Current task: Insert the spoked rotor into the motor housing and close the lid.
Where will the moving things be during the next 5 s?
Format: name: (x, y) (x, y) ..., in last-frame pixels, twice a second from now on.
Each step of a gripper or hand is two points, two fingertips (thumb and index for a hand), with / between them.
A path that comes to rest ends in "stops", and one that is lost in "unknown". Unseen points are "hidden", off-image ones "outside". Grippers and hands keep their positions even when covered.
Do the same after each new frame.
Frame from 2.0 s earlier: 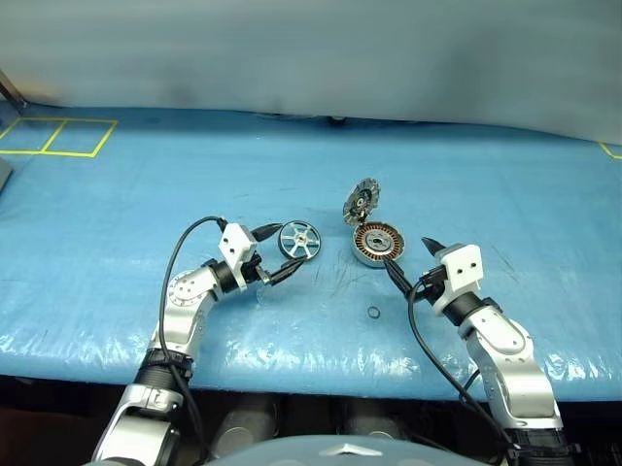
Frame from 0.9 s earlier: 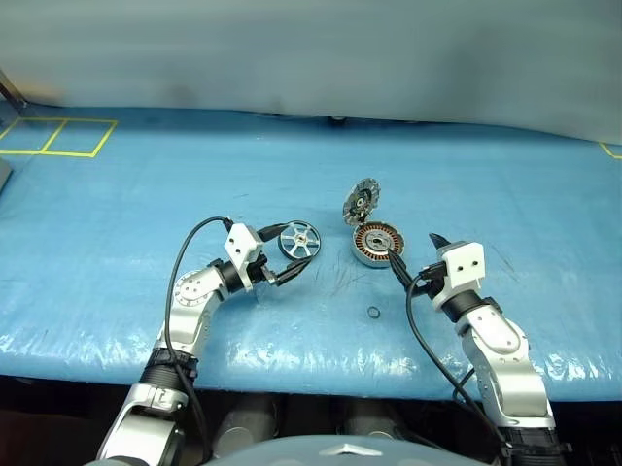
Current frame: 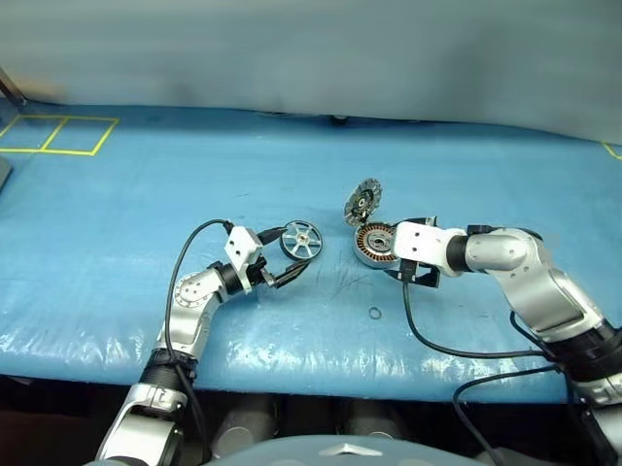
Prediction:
spoked rotor: (301, 241) (301, 241) (302, 240) (302, 240) (302, 239) (300, 239) (299, 239) (300, 240) (299, 239) (293, 237) (289, 237)
motor housing with copper coils: (379, 245) (379, 244) (379, 244) (380, 244) (369, 252) (348, 267) (331, 263) (334, 265) (331, 260) (324, 262) (320, 262)
round metal motor lid: (363, 202) (363, 201) (363, 201) (364, 201) (359, 208) (348, 219) (340, 216) (338, 219) (341, 215) (332, 212) (324, 215)
left gripper: (288, 228)/(310, 261) (290, 237)/(314, 268) (289, 238)/(314, 269) (289, 240)/(313, 270) (284, 241)/(308, 270) (276, 242)/(300, 271) (264, 240)/(289, 269) (263, 244)/(289, 271) (266, 245)/(293, 273) (267, 244)/(294, 272) (267, 240)/(293, 270)
right gripper: (383, 270)/(391, 225) (389, 272)/(387, 232) (385, 269)/(385, 233) (383, 266)/(383, 235) (368, 269)/(371, 249) (344, 282)/(351, 265) (323, 276)/(332, 259) (321, 280)/(332, 261) (308, 276)/(332, 245) (307, 244)/(342, 225) (357, 252)/(391, 238)
human hand: outside (595, 325)/(589, 316) (586, 323)/(580, 313) (577, 321)/(571, 312) (575, 320)/(569, 312) (573, 320)/(568, 313) (571, 319)/(565, 311) (571, 320)/(565, 312) (569, 319)/(563, 311) (569, 317)/(563, 309) (567, 314)/(561, 306)

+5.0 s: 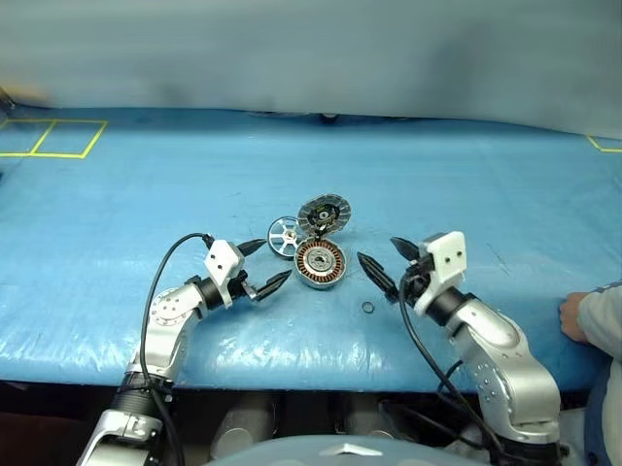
round metal motor lid: (324, 215) (326, 215) (339, 212) (341, 212) (338, 211) stops
small black ring: (368, 307) (368, 307) (370, 307) (370, 307) (370, 307) (370, 307) (370, 307) (370, 307) (367, 298) (354, 265) (332, 254)
left gripper: (267, 240)/(293, 270) (278, 251)/(299, 281) (269, 224)/(295, 250) (268, 219)/(294, 246) (251, 206)/(281, 229) (249, 205)/(279, 229) (264, 225)/(289, 254) (280, 245)/(298, 280) (287, 255)/(302, 292) (287, 257)/(304, 294) (291, 258)/(307, 294)
right gripper: (357, 252)/(391, 238) (352, 265)/(384, 249) (351, 265)/(383, 248) (349, 264)/(381, 247) (352, 261)/(385, 245) (355, 265)/(385, 252) (357, 283)/(379, 272) (360, 301)/(373, 292) (360, 300)/(369, 292) (349, 268)/(358, 259) (329, 258)/(337, 250)
human hand: (567, 314)/(561, 306) (567, 315)/(561, 307) (587, 315)/(581, 318) outside (616, 428)/(609, 444) (607, 407)/(599, 422) (600, 405)/(592, 421) (593, 403)/(585, 420) stops

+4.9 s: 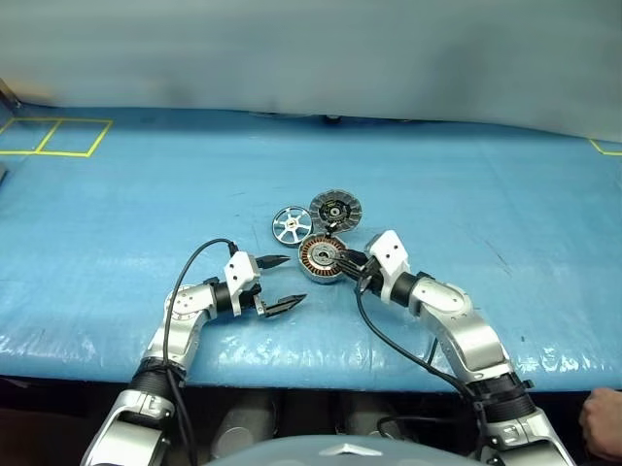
spoked rotor: (292, 225) (292, 225) (292, 225) (292, 225) (292, 225) (292, 225) (292, 225) (292, 225) (321, 179) (379, 258) (381, 258)
left gripper: (291, 258)/(307, 294) (291, 257)/(309, 293) (291, 256)/(309, 293) (290, 257)/(308, 294) (290, 258)/(307, 293) (284, 244)/(305, 277) (279, 215)/(302, 247) (278, 208)/(302, 239) (275, 215)/(298, 243) (274, 217)/(297, 246) (272, 226)/(295, 255)
right gripper: (331, 258)/(339, 250) (322, 255)/(329, 248) (317, 255)/(325, 247) (316, 257)/(325, 247) (313, 259)/(329, 244) (320, 256)/(328, 247) (340, 272)/(348, 265) (347, 275)/(356, 268) (347, 275)/(356, 268) (350, 275)/(360, 268) (365, 268)/(377, 257)
human hand: (589, 400)/(581, 417) (590, 402)/(583, 420) (589, 401)/(581, 419) (590, 401)/(582, 419) (588, 399)/(580, 416) (561, 343)/(552, 360) (358, 183)/(350, 202) (277, 207)/(247, 190) (296, 183)/(276, 167) (401, 259)/(356, 242) outside

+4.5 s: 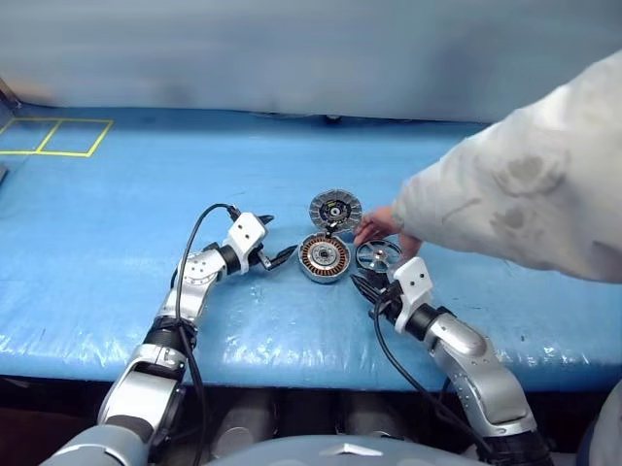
spoked rotor: (379, 258) (381, 258) (382, 258) (382, 258) (381, 258) (380, 258) (382, 260) (384, 263) (387, 264) stops
left gripper: (274, 217)/(297, 246) (272, 226)/(295, 255) (271, 234)/(293, 263) (270, 239)/(292, 269) (269, 241)/(291, 271) (267, 243)/(290, 272) stops
right gripper: (350, 275)/(360, 268) (365, 268)/(377, 257) (381, 261)/(395, 245) (382, 252)/(397, 237) (378, 252)/(392, 240) (373, 252)/(386, 242) (374, 258)/(383, 250) (379, 262)/(387, 255) (380, 266)/(388, 259) (383, 269)/(392, 261) (386, 266)/(395, 257)

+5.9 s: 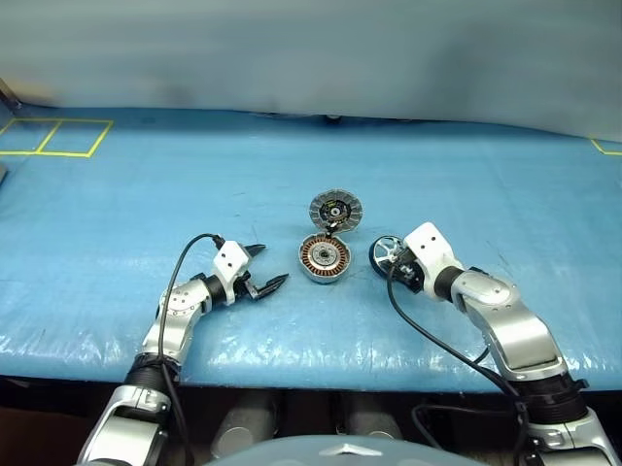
spoked rotor: (391, 258) (386, 258) (384, 258) (371, 271) (351, 254) (337, 249) (327, 252) (323, 254) stops
left gripper: (266, 246)/(290, 275) (266, 246)/(289, 275) (266, 247)/(289, 276) (276, 253)/(296, 284) (280, 254)/(299, 288) (286, 251)/(304, 286) (288, 249)/(306, 285) (287, 250)/(305, 286) (286, 252)/(303, 287) (281, 249)/(301, 283) (279, 250)/(299, 283)
right gripper: (389, 261)/(397, 252) (382, 261)/(392, 252) (379, 263)/(389, 253) (368, 276)/(378, 267) (351, 259)/(359, 249) (337, 254)/(346, 244) (329, 260)/(342, 244) (326, 257)/(335, 245) (322, 252)/(327, 246) (357, 252)/(361, 247) (381, 202)/(384, 198)

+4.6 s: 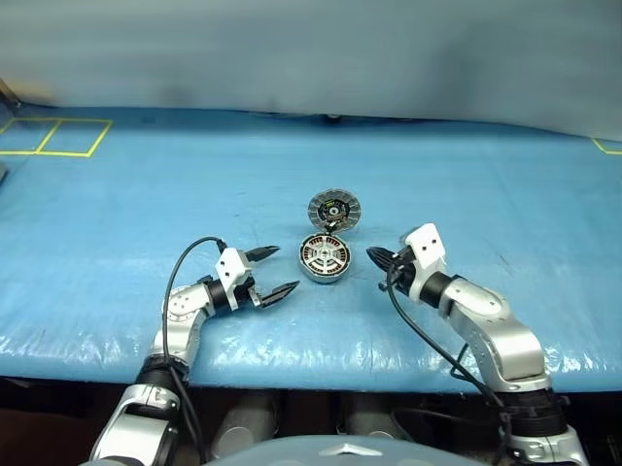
round metal motor lid: (334, 210) (327, 210) (323, 215) (319, 231) (317, 250) stops
left gripper: (280, 248)/(300, 282) (279, 250)/(298, 283) (276, 253)/(296, 285) (274, 254)/(295, 286) stops
right gripper: (366, 252)/(369, 248) (385, 189)/(388, 185) (340, 195)/(345, 191) (313, 223)/(318, 220) (306, 261)/(311, 257) (311, 250)/(319, 242) (303, 252)/(327, 234) (304, 256)/(328, 235) stops

